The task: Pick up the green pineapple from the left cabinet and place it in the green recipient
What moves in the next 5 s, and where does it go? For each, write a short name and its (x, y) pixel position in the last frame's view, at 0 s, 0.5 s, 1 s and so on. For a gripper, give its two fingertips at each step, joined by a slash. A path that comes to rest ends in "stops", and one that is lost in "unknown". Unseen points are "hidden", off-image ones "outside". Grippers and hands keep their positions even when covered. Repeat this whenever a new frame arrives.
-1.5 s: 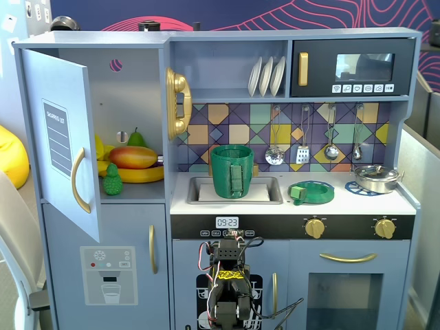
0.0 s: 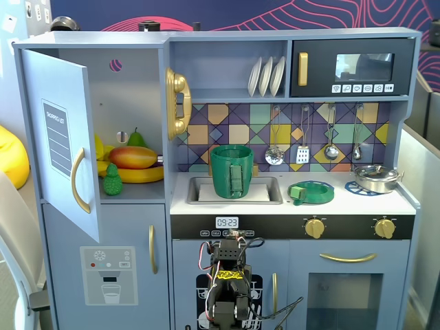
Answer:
gripper: (235, 298)/(233, 310) (216, 289)/(221, 300) (198, 247)/(206, 261) (177, 222)/(183, 241) (150, 194)/(153, 210) (132, 178)/(134, 200) (125, 175)/(127, 198) (123, 171)/(125, 193) (122, 166)/(124, 188) (118, 165)/(119, 187) (114, 167)/(116, 189)

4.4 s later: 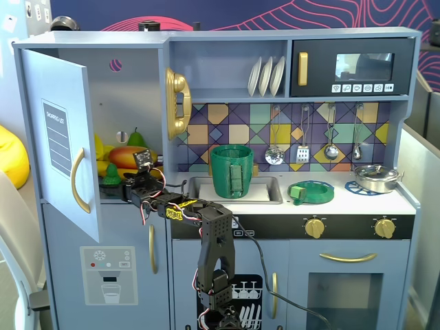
green toy pineapple: (112, 179) (112, 179) (112, 179) (114, 178) (136, 181) (176, 171) hidden hidden hidden hidden hidden
gripper: (118, 166)/(120, 187) (115, 167)/(117, 188) (113, 167)/(114, 183) (109, 166)/(110, 172) (126, 169)/(129, 174) (175, 156)/(178, 161) (220, 136)/(221, 142) (228, 129)/(228, 134) (228, 129)/(229, 144) (223, 131)/(225, 148) (233, 246)/(230, 264)

